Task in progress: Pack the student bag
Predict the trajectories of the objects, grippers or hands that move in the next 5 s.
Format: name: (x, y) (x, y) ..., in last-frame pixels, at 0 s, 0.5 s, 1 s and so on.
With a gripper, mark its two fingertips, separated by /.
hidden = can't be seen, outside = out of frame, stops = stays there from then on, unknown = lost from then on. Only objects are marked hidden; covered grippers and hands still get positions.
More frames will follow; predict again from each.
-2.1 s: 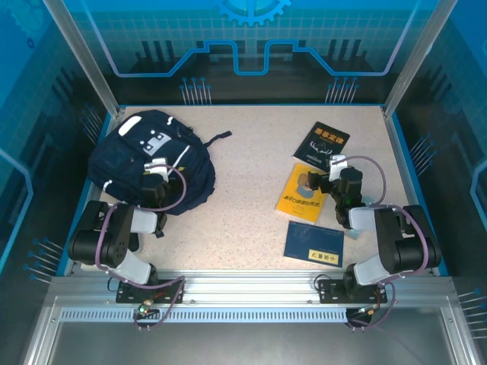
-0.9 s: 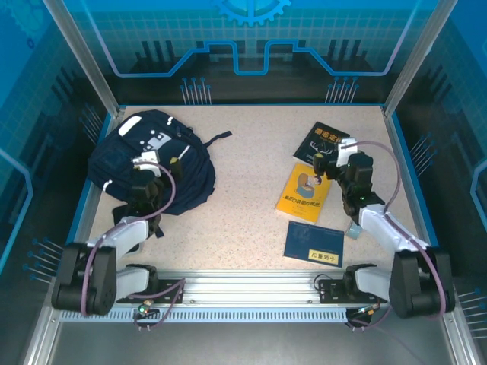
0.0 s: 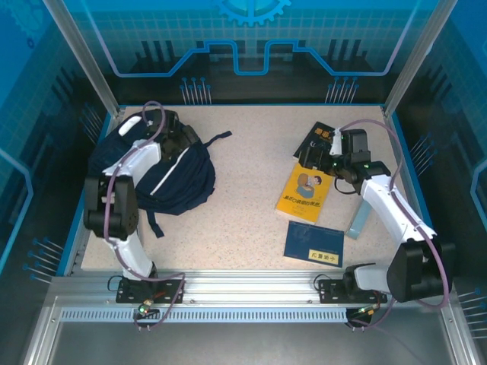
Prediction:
navy blue backpack: (152, 163) (170, 166) (214, 176) (222, 182) (222, 180) (218, 172) (218, 172) (218, 172) (218, 171) (216, 168) (215, 167)
robot's left gripper: (171, 152)/(191, 138) (193, 149)/(214, 140) (246, 174)/(270, 175) (213, 184)/(232, 177) (197, 208)/(212, 199) (189, 188)/(208, 180) (212, 181)/(238, 188) (229, 186)/(245, 195) (230, 189)/(243, 199) (234, 186)/(238, 189) (230, 174)/(232, 175)
robot's right gripper: (303, 157)/(326, 163) (294, 163)/(316, 169) (300, 170)/(323, 179) (285, 181)/(303, 187) (256, 196)/(271, 199) (239, 190)/(256, 192) (275, 176)/(299, 184) (291, 180)/(314, 189) (291, 181)/(314, 192) (290, 181)/(313, 192) (287, 178)/(309, 186)

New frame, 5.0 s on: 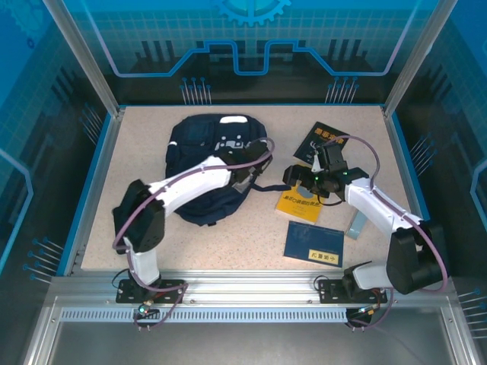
robot's left gripper: (231, 175)/(232, 176) (220, 165)/(221, 165) (216, 163)/(217, 163) (216, 163)/(216, 163) (216, 163)/(217, 164) (215, 163)/(216, 164) (220, 165)/(220, 165) (222, 165)/(222, 165) (220, 164)/(220, 164) (226, 163)/(226, 163) (231, 162)/(231, 162)
robot's right gripper: (287, 178)/(309, 187) (269, 179)/(284, 178) (259, 170)/(265, 167) (256, 167)/(257, 166) (253, 169)/(255, 167) (255, 171)/(255, 171) (246, 197)/(248, 194) (246, 197)/(254, 188) (241, 192)/(241, 191) (242, 202)/(242, 202) (239, 204)/(243, 201)

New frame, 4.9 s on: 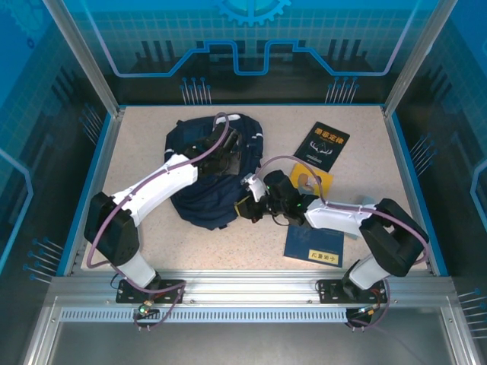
navy blue backpack: (215, 169) (215, 168) (215, 168) (210, 167) (202, 163) (200, 163) (200, 163) (201, 163) (206, 163) (211, 163) (214, 163)
robot's left gripper: (230, 163)/(230, 163) (231, 162)/(231, 162) (231, 162)/(231, 162) (211, 160)/(227, 160) (202, 198)/(215, 195) (212, 198)/(220, 195) (209, 199)/(217, 196) (211, 198)/(212, 198) (201, 205)/(201, 205) (202, 205)/(202, 205) (222, 203)/(222, 203)
robot's right gripper: (236, 208)/(238, 206) (255, 178)/(265, 180) (244, 178)/(252, 182) (236, 178)/(236, 178) (221, 168)/(221, 168) (219, 170)/(219, 170) (219, 170)/(219, 170) (219, 170)/(219, 170) (235, 171)/(235, 171) (242, 167)/(251, 171) (246, 179)/(259, 188)

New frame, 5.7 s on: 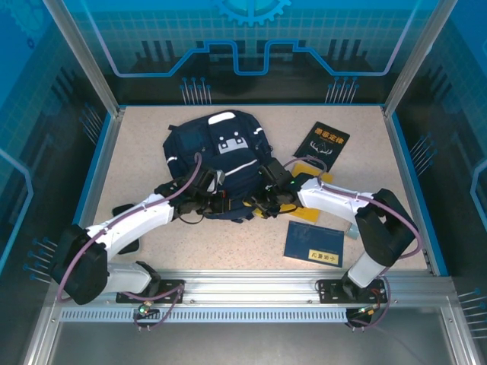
navy blue backpack: (218, 163) (218, 161) (219, 159) (218, 156) (217, 153) stops
yellow book: (304, 192) (304, 192) (304, 192) (304, 192) (304, 192) (304, 192) (304, 192) (303, 192) (294, 196) (283, 200) (283, 200)
robot's left gripper: (228, 206)/(228, 206) (217, 206)/(218, 206) (199, 203)/(199, 203) (185, 191)/(185, 191) (165, 171)/(177, 168) (159, 170)/(185, 159) (184, 191)/(208, 180) (194, 195)/(217, 183) (206, 201)/(229, 191) (237, 203)/(255, 199) (256, 210)/(270, 208)
robot's right gripper: (247, 204)/(255, 211) (257, 204)/(258, 204) (266, 201)/(267, 201) (261, 200)/(261, 200) (236, 195)/(240, 197) (267, 182)/(286, 185) (289, 192)/(308, 195) (285, 199)/(303, 201) (272, 206)/(288, 204) (284, 199)/(300, 202) (293, 206)/(308, 211)

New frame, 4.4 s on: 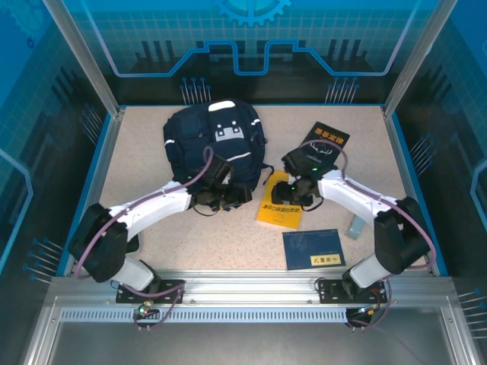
yellow book: (283, 200) (283, 200) (283, 200) (284, 199) (287, 198) (296, 188) (287, 171) (267, 166) (258, 167) (254, 165) (247, 154)
robot's left gripper: (229, 204)/(248, 198) (255, 209)/(270, 207) (258, 208)/(269, 207) (259, 208)/(267, 208) (259, 208)/(267, 208) (254, 190)/(277, 190) (231, 181)/(252, 171) (241, 175)/(255, 163) (246, 168)/(253, 162) (243, 163)/(244, 161) (231, 148)/(232, 145)
robot's right gripper: (277, 201)/(294, 202) (292, 206)/(308, 211) (291, 209)/(302, 213) (293, 206)/(301, 209) (296, 205)/(296, 205) (310, 193)/(311, 194) (301, 173)/(301, 173) (280, 173)/(280, 173) (278, 172)/(278, 172) (282, 166)/(293, 173) (276, 165)/(284, 186)

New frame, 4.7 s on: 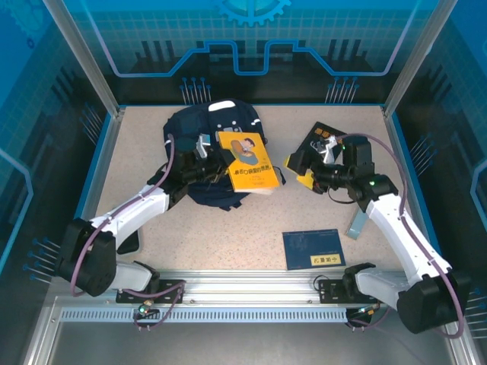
yellow book: (248, 162) (247, 149) (249, 142) (253, 146) (260, 158) (278, 165) (301, 165) (305, 167) (295, 168) (268, 166) (243, 156)
robot's left gripper: (236, 160)/(237, 157) (235, 148)/(235, 145) (241, 143)/(241, 140) (239, 147)/(240, 140) (217, 173)/(232, 154) (215, 171)/(237, 170) (231, 180)/(243, 186) (239, 179)/(240, 180) (243, 158)/(243, 158) (237, 134)/(237, 134) (236, 135)/(236, 135)
robot's right gripper: (285, 164)/(297, 177) (269, 159)/(275, 180) (264, 150)/(266, 173) (267, 152)/(267, 155) (272, 161)/(274, 163) (288, 171)/(290, 173) (315, 169)/(317, 171) (316, 171)/(319, 173) (312, 173)/(314, 175) (279, 171)/(281, 173) (250, 156)/(251, 158)

